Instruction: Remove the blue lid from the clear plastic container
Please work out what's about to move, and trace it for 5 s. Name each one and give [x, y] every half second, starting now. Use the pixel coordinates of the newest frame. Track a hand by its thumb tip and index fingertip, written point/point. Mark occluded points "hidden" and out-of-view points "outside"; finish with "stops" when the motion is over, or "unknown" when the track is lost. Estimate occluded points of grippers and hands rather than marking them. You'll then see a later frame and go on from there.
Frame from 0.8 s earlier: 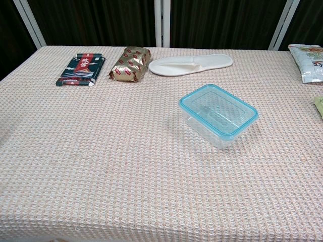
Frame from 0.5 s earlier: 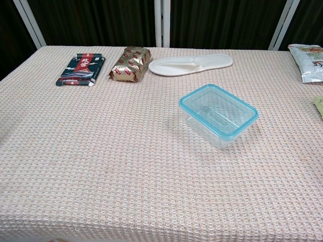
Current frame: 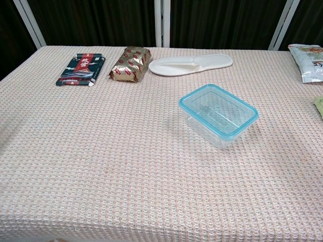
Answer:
blue plastic lid: [219, 111] [219, 111] [210, 114] [202, 116] [202, 116] [202, 116] [202, 116] [201, 115] [205, 116] [208, 116] [208, 117]
clear plastic container: [218, 117] [218, 117] [209, 120] [202, 123] [202, 123] [202, 123] [201, 122] [201, 121] [204, 121] [207, 122] [207, 123]
left robot hand: outside outside outside outside [84, 130]/[136, 63] [168, 147]/[220, 89] [180, 141]/[218, 89] [181, 138]/[211, 91] [185, 139]/[211, 94] [189, 140]/[213, 96] [190, 141]/[213, 97]
right robot hand: outside [269, 83]/[248, 87] [246, 96]/[219, 72] [245, 98]/[219, 47] [297, 71]/[291, 11] outside outside [322, 93]/[308, 21] [292, 109]/[271, 38] [260, 131]/[236, 57] [248, 140]/[225, 66]

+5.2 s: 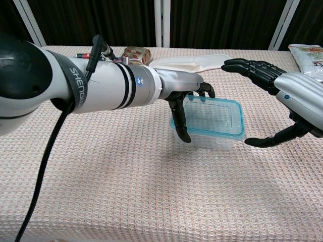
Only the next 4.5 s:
blue plastic lid: [208, 117] [207, 117] [205, 115] [206, 112] [209, 108] [207, 99] [213, 80] [237, 65] [249, 86] [251, 104]
clear plastic container: [207, 123] [207, 123] [205, 123] [206, 122] [207, 120] [205, 117] [200, 111] [193, 117] [191, 120] [191, 120]
left robot hand: [190, 142]/[213, 97] [189, 142]/[213, 97] [188, 142]/[211, 97] [188, 142]/[212, 97] [190, 140]/[215, 91] [174, 128]/[202, 78] [141, 107]/[168, 55] [101, 86]/[125, 31] outside outside
right robot hand: [245, 141]/[222, 68] [242, 142]/[217, 69] [238, 137]/[216, 61] [237, 130]/[217, 63] [236, 116]/[224, 100] [236, 105]/[234, 100] [242, 81]/[241, 76] [261, 64]/[261, 60] outside outside

